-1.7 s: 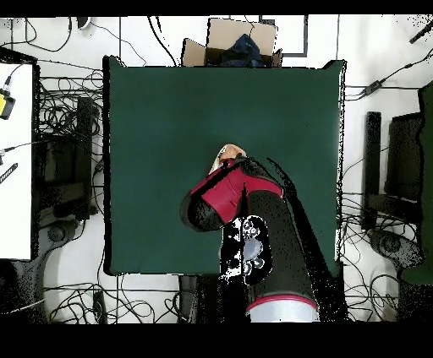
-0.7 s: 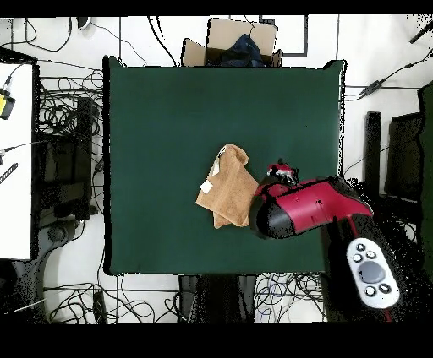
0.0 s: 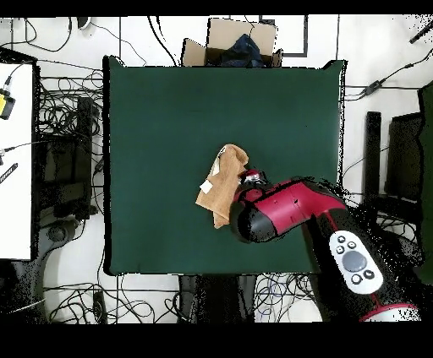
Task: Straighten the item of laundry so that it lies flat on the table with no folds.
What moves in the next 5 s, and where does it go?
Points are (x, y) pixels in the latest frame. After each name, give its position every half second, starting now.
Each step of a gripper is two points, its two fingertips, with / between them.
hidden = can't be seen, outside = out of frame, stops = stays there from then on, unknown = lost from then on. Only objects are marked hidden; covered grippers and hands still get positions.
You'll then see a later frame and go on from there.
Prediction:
robot gripper: (252, 170)/(250, 189) (229, 174)/(232, 193) (216, 180)/(224, 198) (212, 184)/(221, 201) (209, 187)/(219, 203) (205, 187)/(215, 203) (198, 180)/(206, 198) (199, 162)/(201, 181) (220, 149)/(211, 167) (239, 146)/(223, 158) (247, 149)/(227, 153)

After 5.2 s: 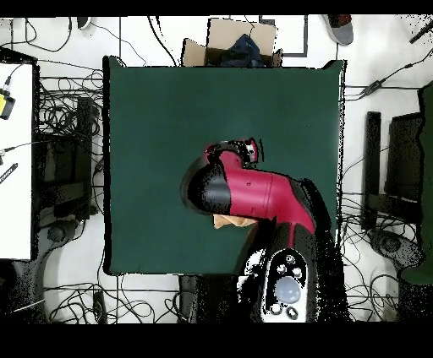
robot gripper: (246, 151)/(225, 153) (225, 161)/(238, 168) (248, 175)/(266, 185) (274, 188)/(291, 199) (276, 196)/(291, 208) (263, 197)/(277, 209) (250, 197)/(265, 208) (246, 194)/(261, 204) (244, 194)/(259, 203) (248, 195)/(262, 205) (259, 194)/(272, 205)

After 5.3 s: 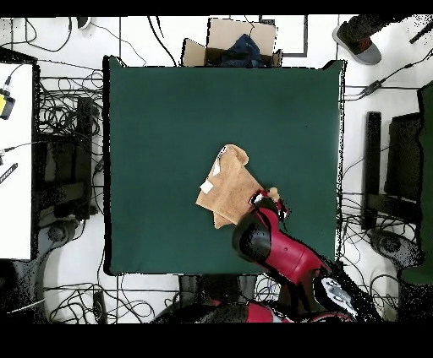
robot gripper: (267, 192)/(281, 203) (268, 190)/(282, 201) (268, 190)/(281, 200) (266, 191)/(276, 199) (263, 190)/(276, 201) (260, 190)/(274, 201) (253, 191)/(268, 202) (246, 192)/(261, 203) (243, 194)/(257, 206) (250, 195)/(263, 208) (252, 197)/(265, 210)

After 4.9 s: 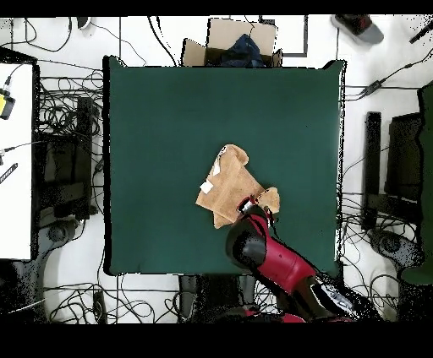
tan towel: (235, 191) (235, 191) (235, 191) (235, 191) (233, 189) (234, 188) (234, 187) (233, 187) (231, 187) (228, 187) (222, 188)
robot gripper: (253, 197)/(266, 209) (250, 201)/(261, 212) (254, 204)/(258, 209) (255, 204)/(257, 206) (253, 198)/(256, 201) (255, 192)/(258, 194) (260, 190)/(263, 192) (257, 190)/(260, 192) (250, 193)/(253, 195) (240, 199)/(242, 201) (228, 208)/(231, 210)

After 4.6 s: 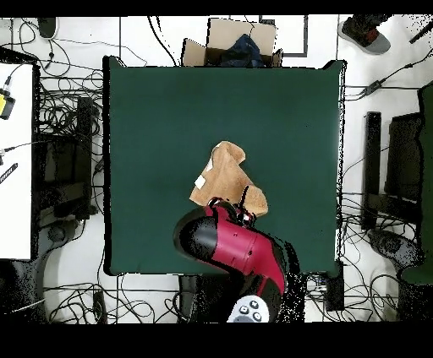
tan towel: (227, 187) (221, 189) (213, 193) (204, 196) (198, 198) (191, 198) (184, 196) (179, 188) (174, 184) (176, 187) (180, 189)
robot gripper: (237, 201)/(240, 203) (225, 209)/(228, 212) (208, 216)/(211, 218) (191, 218)/(193, 220) (177, 216)/(180, 218) (169, 210)/(172, 213) (163, 202)/(166, 205) (161, 198)/(163, 201) (155, 199)/(156, 202) (154, 206)/(154, 209) (159, 206)/(159, 210)

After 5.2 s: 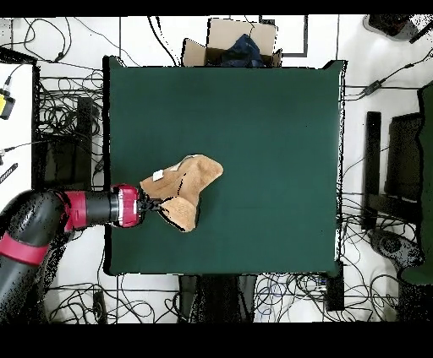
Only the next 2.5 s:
tan towel: (181, 189) (180, 190) (178, 189) (175, 189) (173, 189) (171, 189)
robot gripper: (163, 204)/(163, 207) (155, 215)/(154, 219) (148, 191)/(147, 193) (143, 179)/(142, 182) (133, 182)/(131, 185) (129, 185)/(127, 188)

